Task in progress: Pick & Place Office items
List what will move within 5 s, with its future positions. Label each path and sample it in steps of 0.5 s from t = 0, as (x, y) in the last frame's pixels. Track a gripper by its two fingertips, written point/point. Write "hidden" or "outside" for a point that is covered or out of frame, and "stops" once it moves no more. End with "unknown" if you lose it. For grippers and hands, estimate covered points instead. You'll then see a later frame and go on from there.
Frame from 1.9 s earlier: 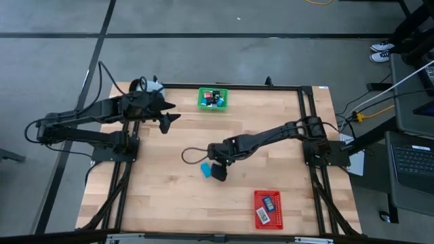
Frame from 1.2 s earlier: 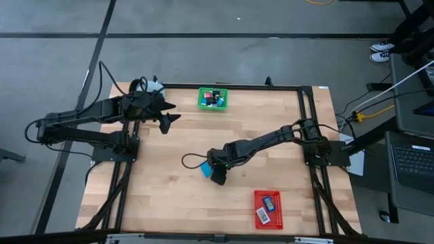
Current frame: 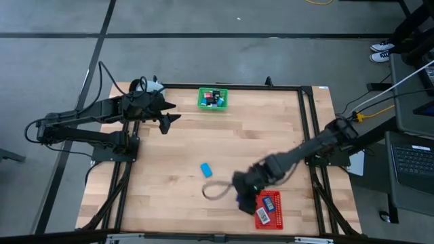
dark blue eraser: (241, 199) hidden hidden (262, 203) stops
light blue eraser: (206, 170) (206, 170) (206, 170) (206, 170) (206, 170) (206, 170) (206, 170) (206, 170) (207, 170) (209, 170) (215, 170)
robot's left gripper: (176, 106)/(181, 115) (176, 106)/(181, 115) (176, 107)/(181, 115) (180, 106)/(184, 115) (181, 99)/(183, 107) (171, 112)/(173, 118) (174, 129)/(175, 135) (172, 131)/(172, 139) (170, 138)/(168, 145) (166, 137)/(165, 145) (166, 139)/(165, 147)
robot's right gripper: (243, 203)/(245, 196) (265, 215)/(268, 209) (262, 214)/(269, 203) (248, 210)/(255, 200) (203, 167)/(210, 162) (201, 156)/(208, 151) (203, 168)/(212, 162) (202, 175)/(211, 169) (201, 173)/(210, 167) (201, 171)/(211, 167) (213, 171)/(221, 166)

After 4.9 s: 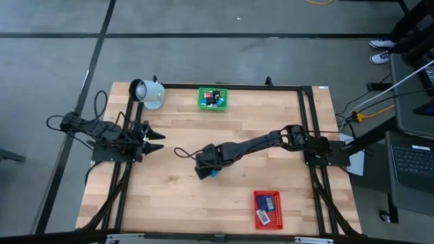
dark blue eraser: (262, 203) (262, 203) (262, 203) (262, 203) hidden (261, 202) (260, 202) (258, 201) (253, 201) stops
light blue eraser: (214, 170) (219, 168) (223, 161) hidden hidden hidden hidden hidden (262, 213) stops
robot's left gripper: (166, 138)/(165, 146) (166, 139)/(165, 147) (166, 142)/(164, 151) (166, 143)/(163, 151) (166, 144)/(164, 152) (169, 149)/(168, 157) stops
robot's right gripper: (210, 172)/(218, 167) (214, 169)/(220, 165) (213, 162)/(219, 158) (241, 180)/(247, 175) (260, 201)/(266, 196) (261, 211)/(267, 207) (260, 209)/(266, 205) (254, 208)/(266, 196) (241, 205)/(249, 193) (230, 159)/(242, 144) (255, 144)/(267, 134)

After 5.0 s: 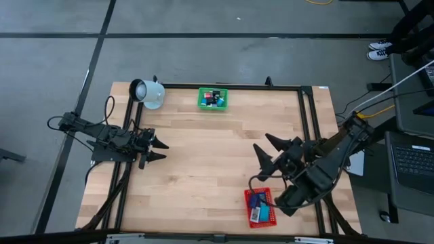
robot's right gripper: (255, 144)/(267, 134) (218, 154)/(224, 134) (207, 110)/(216, 93) (224, 134)/(223, 114) (249, 138)/(249, 123) (257, 145)/(256, 132) (261, 152)/(260, 139) (264, 151)/(265, 139) (272, 156)/(269, 143) (277, 154)/(272, 141) (277, 154)/(272, 141)

